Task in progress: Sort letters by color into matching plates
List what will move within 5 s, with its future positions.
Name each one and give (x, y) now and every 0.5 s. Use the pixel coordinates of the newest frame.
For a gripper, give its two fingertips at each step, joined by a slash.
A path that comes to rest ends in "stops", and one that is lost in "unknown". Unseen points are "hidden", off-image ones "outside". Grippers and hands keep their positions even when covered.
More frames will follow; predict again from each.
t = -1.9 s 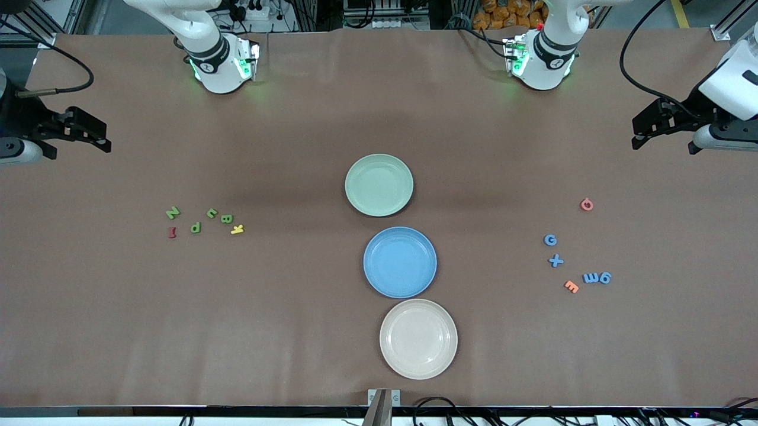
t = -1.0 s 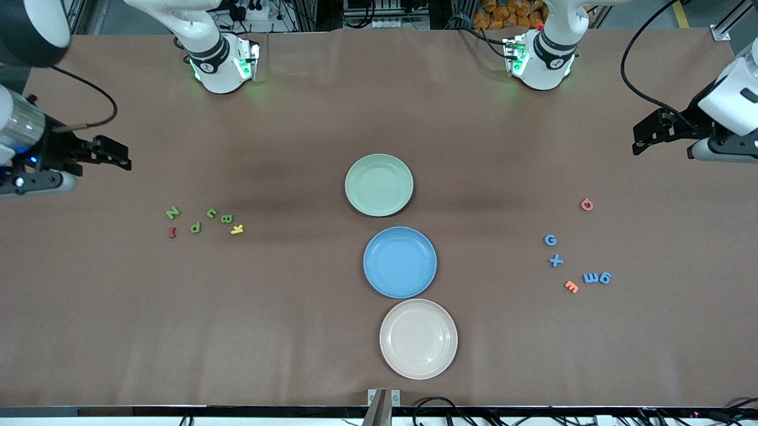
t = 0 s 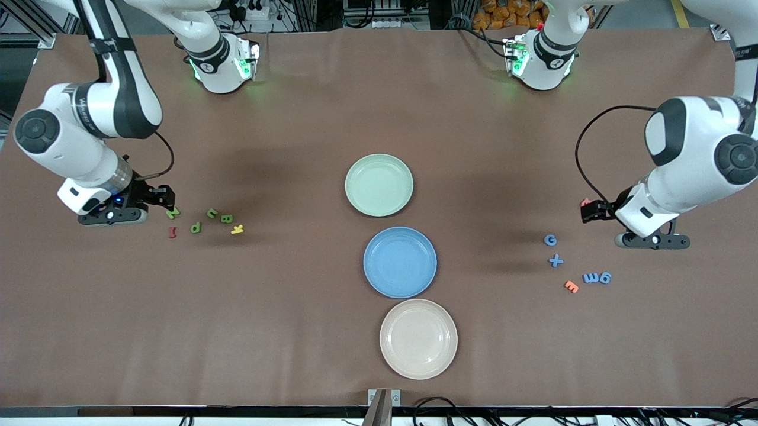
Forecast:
robot's left gripper: (585, 220)/(622, 221) (573, 238)/(607, 235) (556, 245)/(588, 243) (537, 236)/(567, 235) (528, 236)/(558, 236) (529, 238)/(559, 239) (539, 240)/(559, 242) (544, 242)/(556, 242) (540, 245)/(552, 246) (523, 247)/(535, 247) (474, 246)/(486, 244)
robot's right gripper: (147, 210)/(171, 208) (168, 219)/(190, 217) (177, 226)/(195, 224) (180, 226)/(195, 225) (180, 230)/(195, 228) (184, 231)/(199, 230) (185, 231)/(199, 230) (189, 231)/(199, 230) (188, 234)/(197, 234) (199, 234)/(208, 235) (245, 224)/(254, 225)

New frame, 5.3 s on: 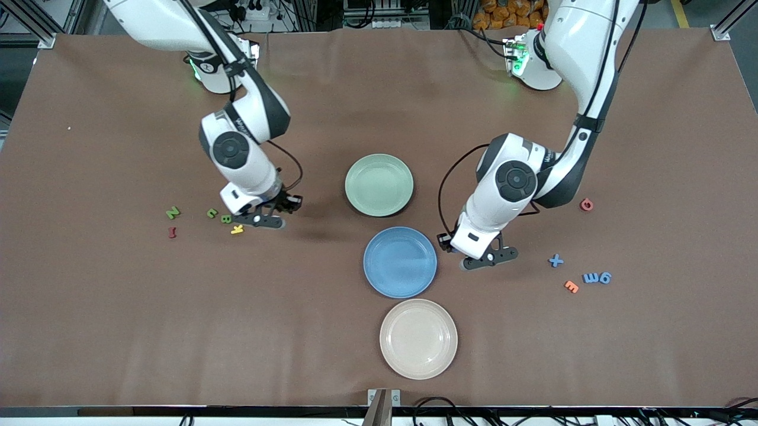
robot's left gripper: (448, 249)/(460, 246) (424, 248)/(435, 244) (411, 249)/(432, 241) (421, 258)/(451, 246) (460, 268)/(490, 255) (494, 272)/(525, 261) (525, 272)/(558, 267) (546, 272)/(581, 272) (541, 266)/(574, 262) (542, 266)/(571, 255) (541, 266)/(567, 254)
robot's right gripper: (281, 210)/(289, 211) (319, 189)/(327, 190) (345, 183)/(353, 185) (355, 183)/(365, 187) (343, 179)/(369, 192) (285, 190)/(315, 203) (243, 188)/(276, 195) (214, 188)/(247, 191) (213, 193)/(245, 195) (208, 205)/(234, 204) (209, 214)/(232, 213)

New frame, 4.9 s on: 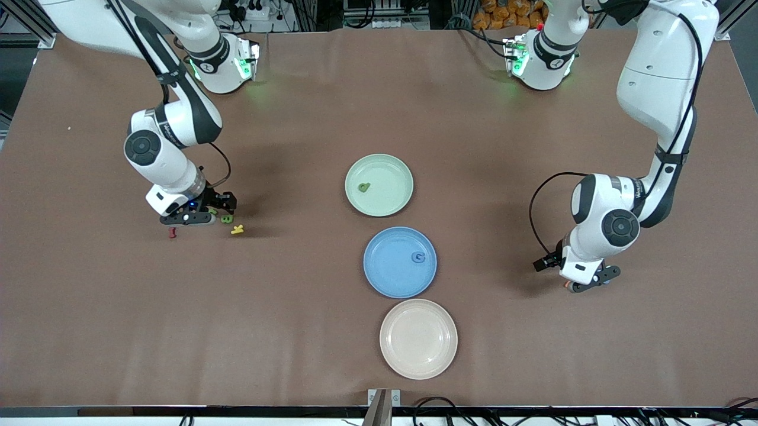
robot's left gripper: (540, 266)/(567, 254) (545, 266)/(571, 253) (544, 270)/(569, 256) (543, 269)/(567, 253) (543, 269)/(565, 253) (550, 265)/(559, 259) (546, 266)/(555, 260) (532, 271)/(541, 265) (495, 271)/(504, 265) (439, 258)/(448, 252) (402, 242)/(413, 237)
robot's right gripper: (207, 212)/(231, 211) (213, 215)/(235, 214) (213, 217)/(234, 216) (219, 217)/(237, 215) (221, 219)/(232, 218) (219, 221)/(230, 219) (224, 218)/(235, 217) (255, 214)/(266, 215) (295, 197)/(307, 198) (335, 179)/(346, 182) (355, 173)/(366, 176)

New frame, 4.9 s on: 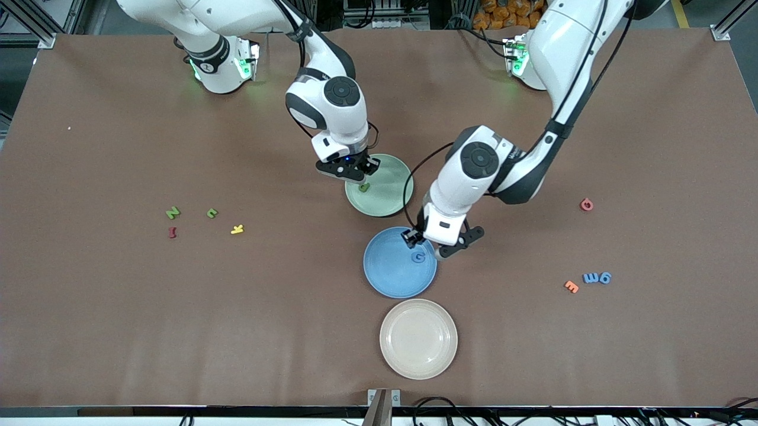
robot's left gripper: (409, 245)/(419, 240) (404, 249)/(423, 239) (426, 266)/(453, 250) (484, 278)/(513, 264) (536, 281)/(568, 274) (562, 278)/(596, 279) (599, 270)/(633, 281) (603, 271)/(635, 286) (602, 273)/(633, 289) (606, 274)/(635, 295) (597, 268)/(623, 292)
robot's right gripper: (352, 174)/(363, 177) (353, 173)/(371, 178) (343, 181)/(366, 188) (298, 205)/(321, 211) (245, 214)/(271, 215) (208, 215)/(235, 211) (190, 215)/(214, 206) (197, 216)/(219, 205) stops

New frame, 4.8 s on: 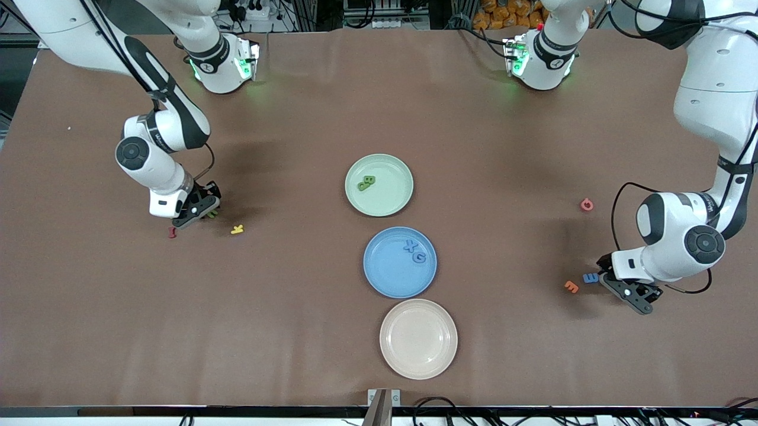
robot's left gripper: (602, 273)/(630, 295) (592, 264)/(616, 290) (585, 260)/(605, 287) (584, 261)/(603, 288) (593, 265)/(614, 292) (600, 264)/(622, 290) (598, 264)/(619, 290) (596, 265)/(618, 290) (604, 277)/(611, 285) (601, 279)/(608, 286) (575, 285)/(583, 292)
robot's right gripper: (201, 216)/(216, 206) (202, 217)/(215, 208) (204, 216)/(213, 210) (203, 218)/(211, 214) (199, 223)/(207, 219) (204, 224)/(212, 219) (242, 217)/(250, 214) (288, 198)/(296, 196) (330, 177)/(338, 175) (353, 166)/(362, 165) (366, 170)/(375, 170)

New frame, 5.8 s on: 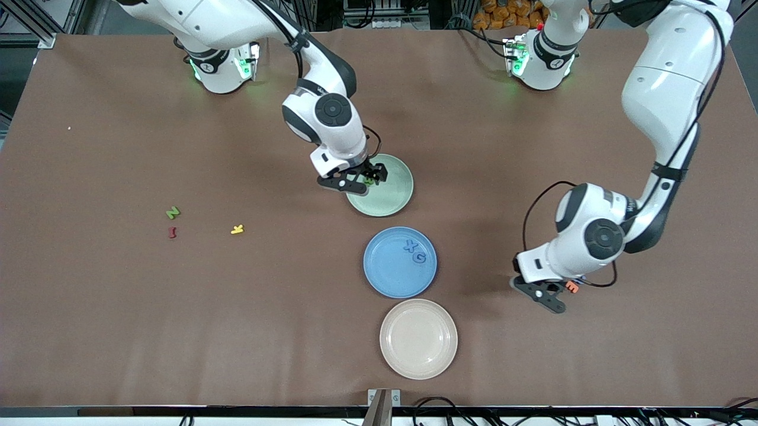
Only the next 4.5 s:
robot's left gripper: (521, 277)/(529, 283) (485, 268)/(494, 272) (430, 247)/(440, 249) (402, 235)/(413, 236) (398, 238)/(429, 242) (451, 265)/(484, 274) (487, 274)/(519, 289) (516, 279)/(548, 292) (535, 281)/(567, 292) (560, 279)/(591, 291)
robot's right gripper: (347, 176)/(377, 182) (319, 192)/(351, 198) (252, 191)/(287, 189) (190, 195)/(223, 185) (174, 201)/(204, 186) (157, 200)/(186, 183) (160, 203)/(184, 186) (160, 210)/(183, 193) (161, 214)/(181, 199) (163, 217)/(181, 204)

